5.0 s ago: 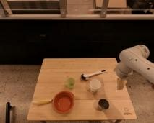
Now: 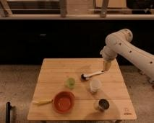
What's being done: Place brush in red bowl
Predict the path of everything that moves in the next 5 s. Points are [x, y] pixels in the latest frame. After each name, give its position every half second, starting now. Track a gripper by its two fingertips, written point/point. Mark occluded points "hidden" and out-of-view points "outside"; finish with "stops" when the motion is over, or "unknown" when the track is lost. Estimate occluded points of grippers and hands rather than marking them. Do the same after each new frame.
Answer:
robot's right gripper: [104, 69]/[101, 53] [103, 68]/[100, 53] [102, 68]/[99, 53] [100, 67]/[98, 52] [100, 67]/[97, 52] [99, 67]/[97, 52] [99, 66]/[97, 51] [99, 66]/[96, 52] [99, 66]/[96, 52] [98, 69]/[95, 55] [96, 72]/[94, 59]

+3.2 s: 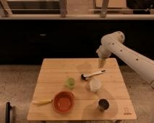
white dish brush with black bristles: [92, 75] [92, 75] [92, 75] [92, 75] [92, 75] [92, 75] [92, 75] [91, 73] [91, 72] [90, 71] [89, 69]
robot's right gripper: [99, 66]/[97, 52] [100, 66]/[98, 52] [99, 66]/[96, 52] [96, 70]/[94, 57] [95, 73]/[93, 60] [96, 74]/[93, 62] [96, 77]/[93, 65] [95, 79]/[94, 67] [95, 78]/[94, 68] [95, 74]/[94, 71] [96, 70]/[95, 69]

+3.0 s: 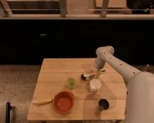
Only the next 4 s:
white dish brush with black bristles: [92, 75] [91, 73] [91, 72] [90, 71] [89, 69] [89, 68] [88, 66] [88, 65] [87, 64]
robot's right gripper: [96, 77]/[93, 65] [95, 79]/[94, 67] [95, 78]/[94, 68] [95, 74]/[94, 71] [96, 70]/[95, 69] [96, 67]/[96, 67] [94, 65]/[94, 64] [91, 64]/[91, 63] [88, 63]/[87, 62]

